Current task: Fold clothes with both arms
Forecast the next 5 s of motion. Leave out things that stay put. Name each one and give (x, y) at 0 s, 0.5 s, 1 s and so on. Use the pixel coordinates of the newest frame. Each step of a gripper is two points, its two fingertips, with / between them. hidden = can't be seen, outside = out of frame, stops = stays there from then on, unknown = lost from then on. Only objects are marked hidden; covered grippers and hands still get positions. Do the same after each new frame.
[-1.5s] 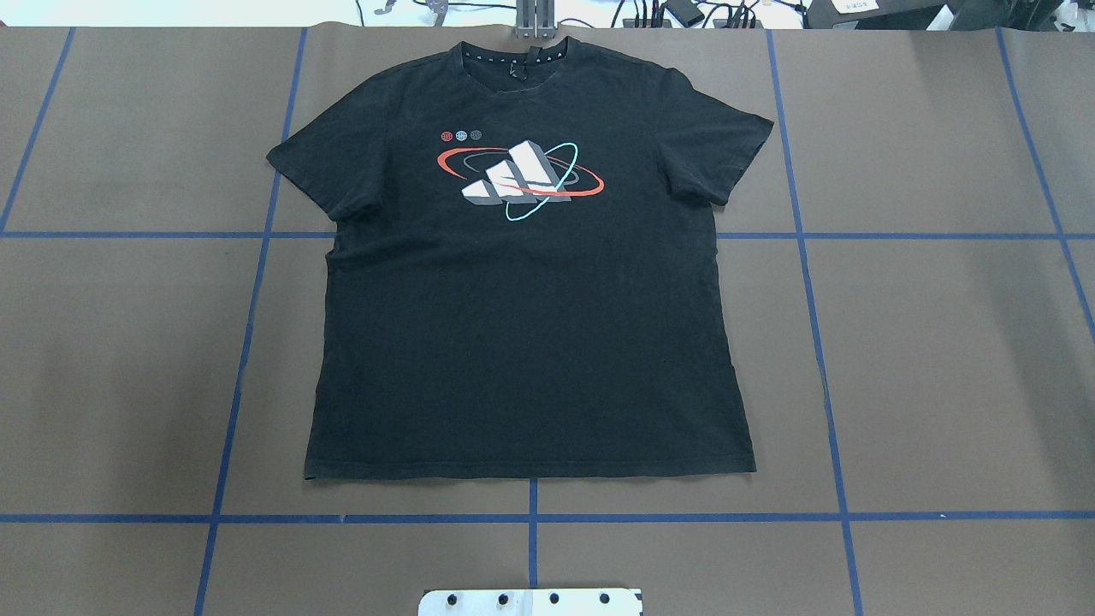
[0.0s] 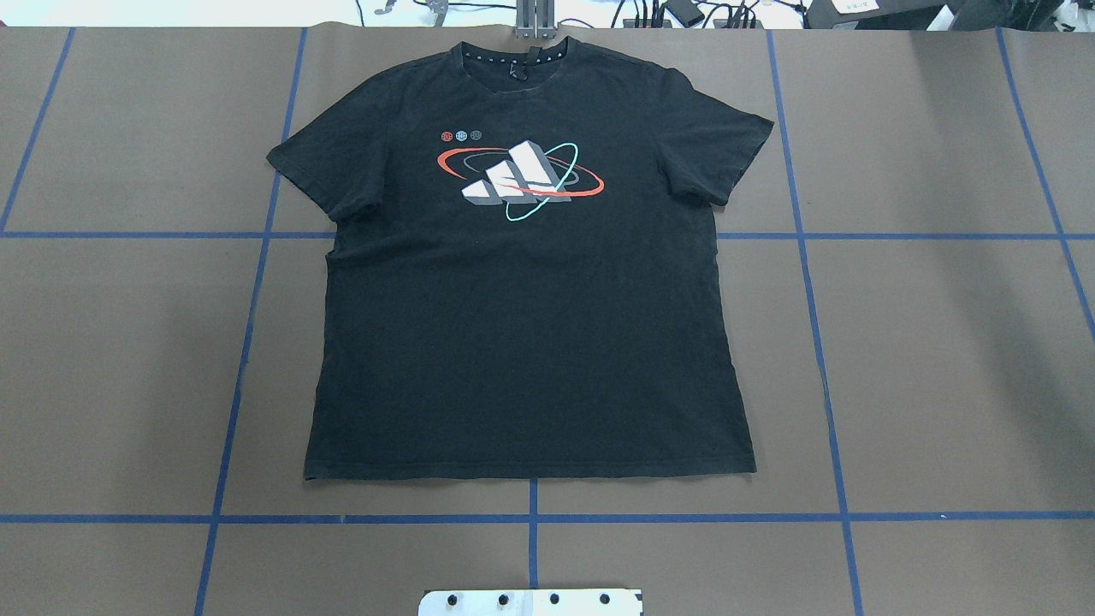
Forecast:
robot's left gripper: outside outside outside/(35, 69) (40, 57)/(93, 70) (81, 64)/(134, 67) stops
robot's right gripper: outside (997, 152)/(1050, 141) (891, 123)/(942, 113) (817, 109)/(871, 98) (787, 112)/(834, 98) (763, 118)/(811, 100) (760, 114)/(807, 96) (750, 124)/(794, 106) (746, 130)/(786, 114) (751, 132)/(779, 120) (754, 135)/(780, 125)

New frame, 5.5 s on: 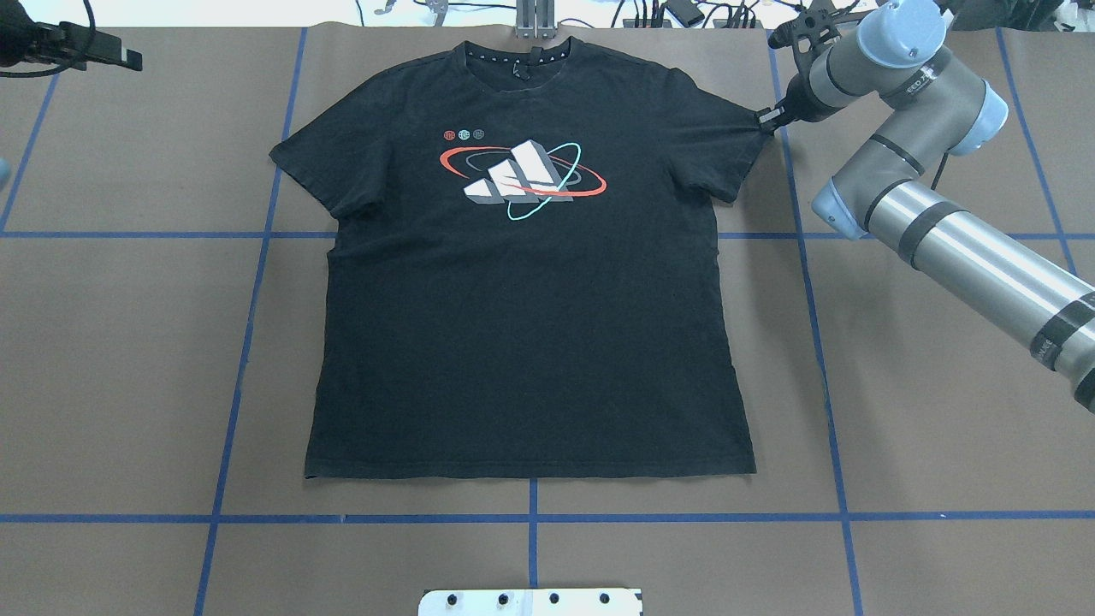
robot's left gripper: (87, 61)/(139, 63) (87, 61)/(139, 63) (87, 62)/(138, 64) (86, 63)/(138, 64) (85, 64)/(137, 66) (87, 63)/(138, 65) (122, 72)/(174, 74) (209, 89)/(261, 89) (253, 124)/(303, 126) (253, 136)/(298, 139) (254, 141)/(291, 143)
robot's right gripper: (762, 131)/(769, 128) (756, 114)/(757, 113) (715, 86)/(716, 86) (620, 105)/(621, 105) (594, 108)/(595, 108) (567, 99)/(589, 96) (544, 54)/(602, 55) (558, 24)/(617, 32) stops

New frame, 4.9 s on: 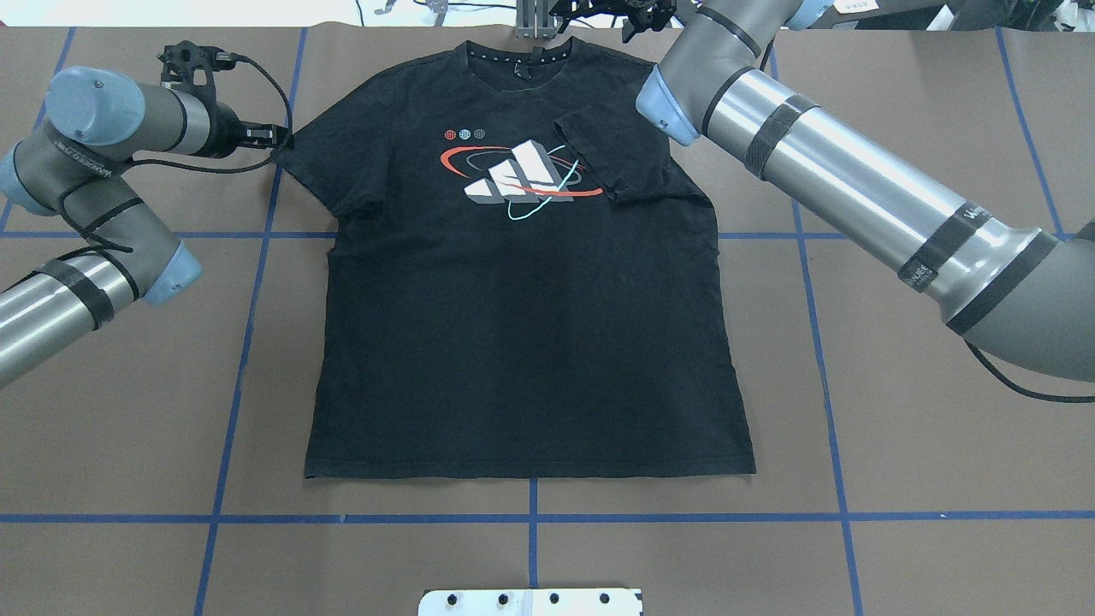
robot's left gripper: (253, 140)/(292, 143) (259, 144)/(290, 146) (262, 149)/(292, 151) (268, 150)/(290, 152) (271, 151)/(290, 153) (275, 151)/(289, 153) (288, 150)/(288, 150) (307, 131)/(308, 131) (383, 105)/(383, 105) (436, 96)/(437, 95) (466, 102)/(466, 102)

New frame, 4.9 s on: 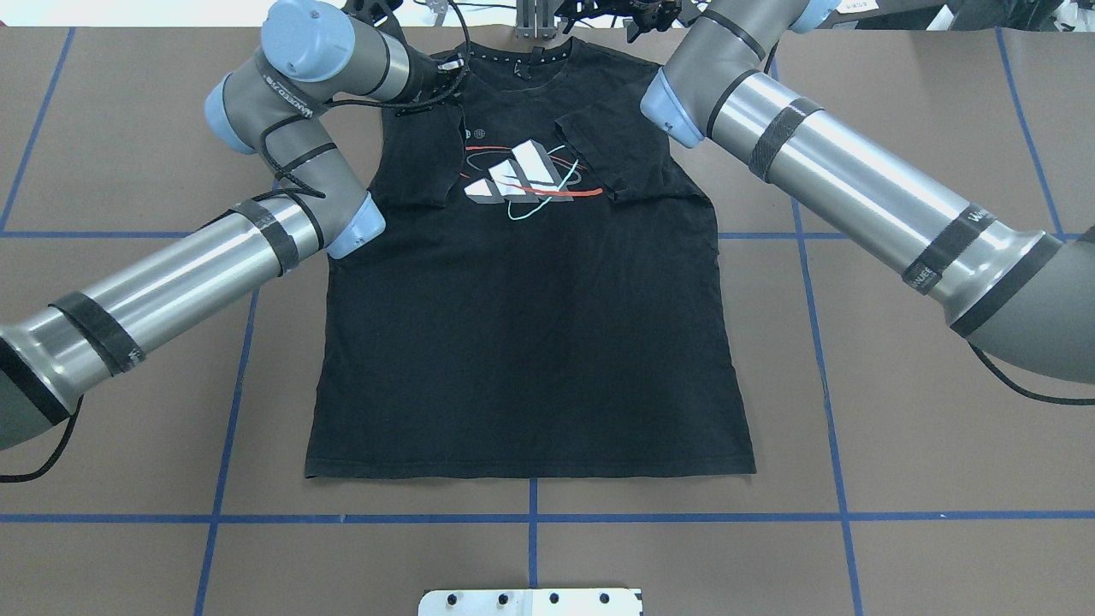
robot's left gripper: (460, 100)/(460, 100) (475, 106)/(477, 105) (460, 104)/(490, 86) (449, 110)/(497, 81) (362, 181)/(409, 153) (278, 244)/(329, 215) (248, 270)/(300, 241) (257, 274)/(309, 247) stops
robot's right gripper: (566, 29)/(625, 38) (573, 34)/(631, 42) (576, 36)/(634, 44) (585, 55)/(643, 66) (644, 116)/(702, 134) (719, 178)/(776, 199) (748, 298)/(807, 311) (724, 411)/(785, 419) (710, 458)/(771, 462) (715, 464)/(763, 467) (720, 466)/(761, 468)

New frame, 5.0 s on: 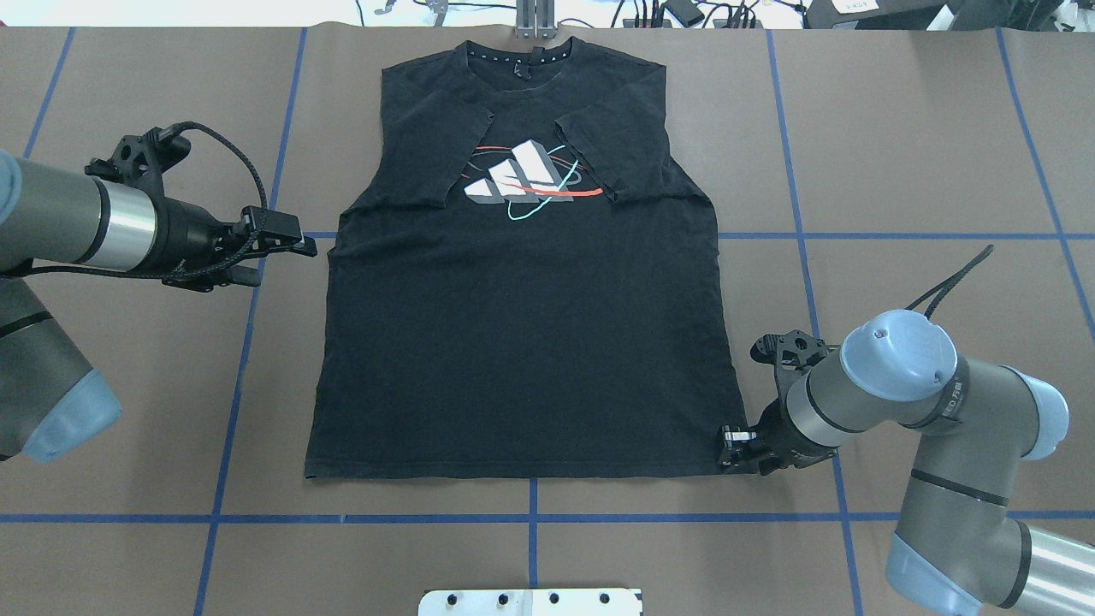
robot's left gripper: (261, 276)/(313, 250) (261, 276)/(313, 250) (262, 278)/(315, 251) (268, 324)/(322, 301) (275, 408)/(331, 388) (277, 456)/(335, 439) (284, 480)/(343, 465) (291, 481)/(347, 467) (310, 479)/(347, 470) (314, 478)/(346, 470) (330, 474)/(332, 473)
robot's right gripper: (721, 466)/(761, 468) (738, 470)/(747, 470) (747, 454)/(749, 455) (743, 443)/(745, 443) (737, 439)/(739, 440) (738, 437)/(740, 437) (740, 436)/(741, 436) (741, 435)/(743, 435) (746, 431)/(747, 431) stops

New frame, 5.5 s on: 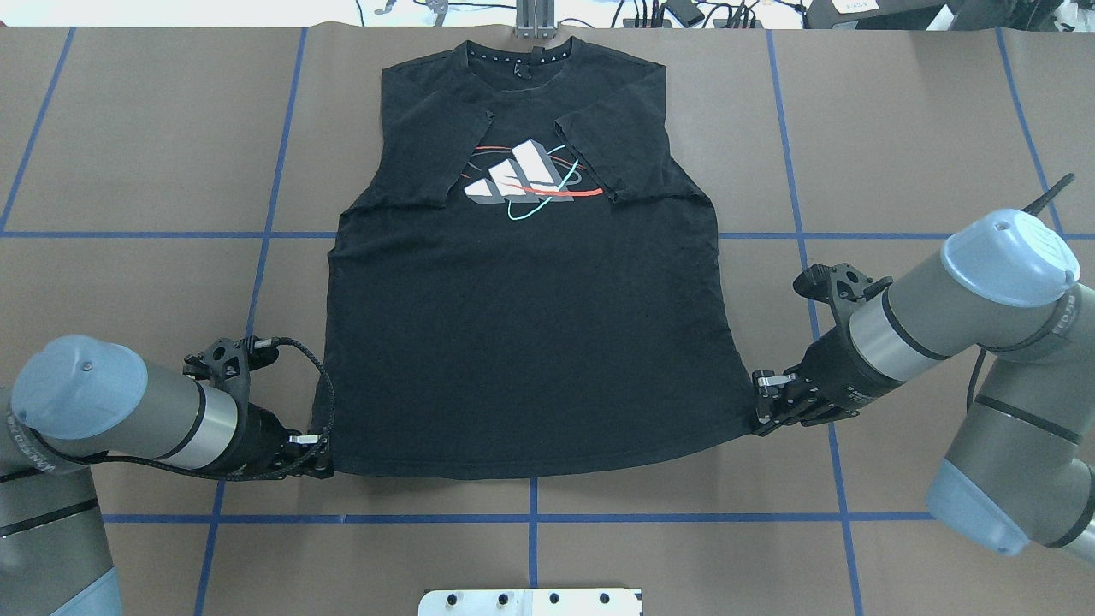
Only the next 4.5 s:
black printed T-shirt: (529, 270) (540, 329) (552, 388) (555, 400) (555, 376) (555, 330) (556, 308) (555, 295) (555, 283) (554, 274)
robot's left gripper: (327, 469)/(329, 468) (296, 506)/(298, 505) (272, 571)/(274, 570) (269, 597)/(271, 597) (282, 561)/(284, 561) (282, 446)/(284, 446) (304, 356)/(305, 355) (302, 288)/(304, 287) (327, 256)/(329, 255) (340, 237)/(342, 236)
robot's right gripper: (752, 429)/(754, 429) (786, 474)/(788, 474) (865, 550)/(867, 550) (907, 561)/(909, 561) (893, 486)/(894, 487) (862, 385)/(863, 386) (854, 288)/(855, 289) (825, 227)/(826, 228) (790, 183)/(791, 184) (778, 169)/(780, 170)

